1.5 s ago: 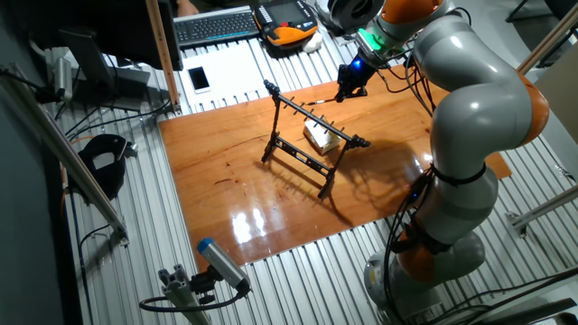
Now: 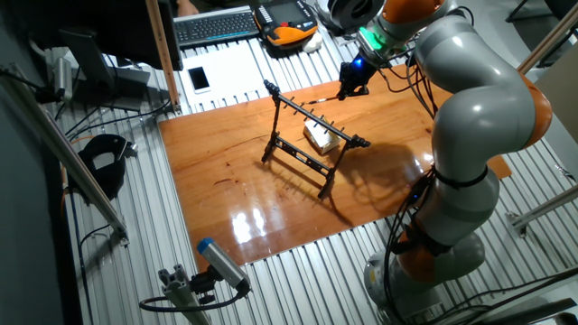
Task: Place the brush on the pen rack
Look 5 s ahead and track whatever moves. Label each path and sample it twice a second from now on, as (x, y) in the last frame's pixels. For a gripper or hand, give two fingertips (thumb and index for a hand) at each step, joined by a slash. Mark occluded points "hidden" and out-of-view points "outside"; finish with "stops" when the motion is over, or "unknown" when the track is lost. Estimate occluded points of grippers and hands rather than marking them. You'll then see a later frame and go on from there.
gripper: (339, 97)/(340, 99) (339, 97)/(340, 98) (339, 96)/(340, 98) (339, 96)/(340, 98) (337, 98)/(338, 99) (337, 98)/(338, 100) (337, 98)/(338, 100) (336, 99)/(337, 101) (334, 102)/(335, 104) stops

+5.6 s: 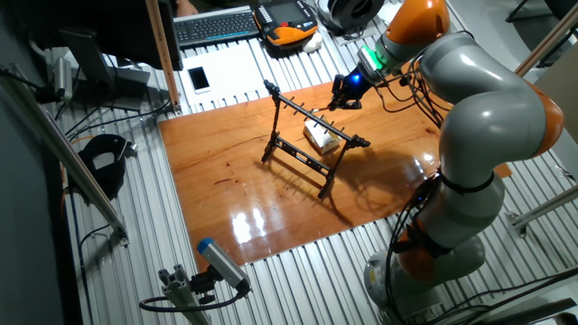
thin dark calligraphy brush: (321, 109) (320, 110) (320, 112) (320, 112) (312, 117) (305, 122) (298, 127) (299, 127) (297, 127) (294, 127) (292, 127)
gripper: (329, 107)/(330, 109) (329, 108)/(330, 110) (327, 110)/(328, 112) (327, 111)/(327, 113) (326, 112)/(327, 114) (325, 111)/(327, 115) (324, 106)/(330, 119) (325, 107)/(332, 119) (328, 108)/(334, 115) (338, 105)/(338, 105) (343, 101)/(343, 101)

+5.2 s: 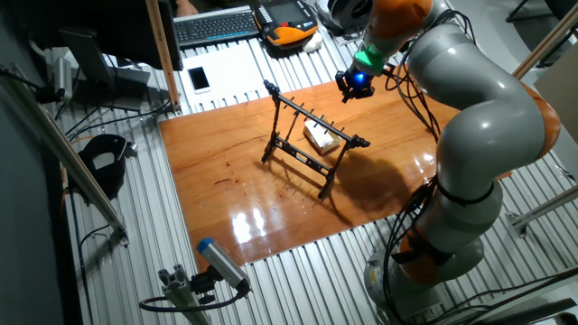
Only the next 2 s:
human hand: (198, 12)/(191, 15) (206, 5)/(201, 12) (210, 2)/(206, 6) (227, 5)/(225, 13) (238, 6)/(237, 17)

